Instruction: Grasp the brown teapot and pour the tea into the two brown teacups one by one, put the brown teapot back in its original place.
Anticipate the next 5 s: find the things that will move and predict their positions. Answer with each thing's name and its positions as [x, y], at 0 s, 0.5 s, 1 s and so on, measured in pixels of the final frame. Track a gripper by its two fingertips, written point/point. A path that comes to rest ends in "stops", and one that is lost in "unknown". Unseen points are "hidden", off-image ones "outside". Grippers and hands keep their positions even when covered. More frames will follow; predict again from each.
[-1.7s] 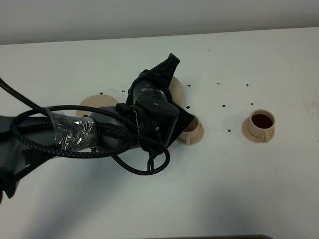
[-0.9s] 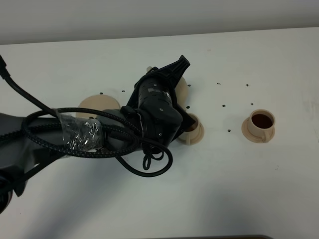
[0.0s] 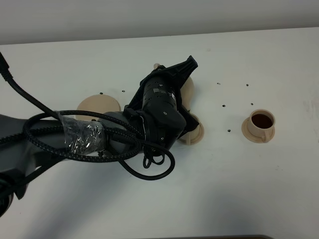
black robot gripper: [156, 73]/[162, 69] [156, 73]/[163, 69] [157, 73]/[163, 69] [157, 73]/[163, 69] [157, 73]/[164, 69] [159, 71]/[166, 67] [162, 68]/[169, 65] [163, 68]/[170, 65] [164, 69]/[171, 66] [161, 73]/[167, 70] [153, 79]/[159, 74]

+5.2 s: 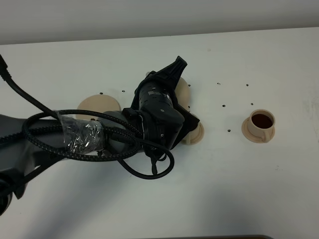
brown teapot: [170, 93] [161, 95] [152, 143] [147, 156] [127, 126] [96, 109] [90, 102] [94, 105] stops
black robot gripper: [148, 81]/[154, 76] [138, 98]/[139, 91] [130, 144]/[133, 151] [127, 161]/[131, 167] [109, 137]/[114, 142] [82, 126]/[89, 128] [80, 120]/[87, 121] [85, 123]/[92, 124] [85, 123]/[92, 124] [59, 138]/[73, 141] [29, 157]/[50, 162]

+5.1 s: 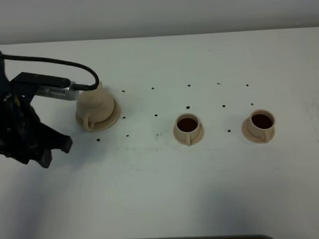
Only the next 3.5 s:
black robot gripper: [24, 160]/[46, 165] [0, 203]/[21, 202] outside outside outside outside outside outside

